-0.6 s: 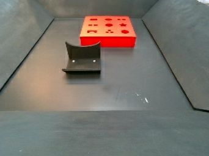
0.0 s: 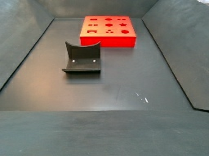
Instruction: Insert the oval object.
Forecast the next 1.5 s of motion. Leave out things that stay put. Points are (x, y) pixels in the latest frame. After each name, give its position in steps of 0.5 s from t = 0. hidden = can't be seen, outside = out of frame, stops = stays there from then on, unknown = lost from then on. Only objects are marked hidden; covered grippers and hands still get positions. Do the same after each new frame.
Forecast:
yellow oval peg: hidden (109, 1) (108, 4) (108, 7)

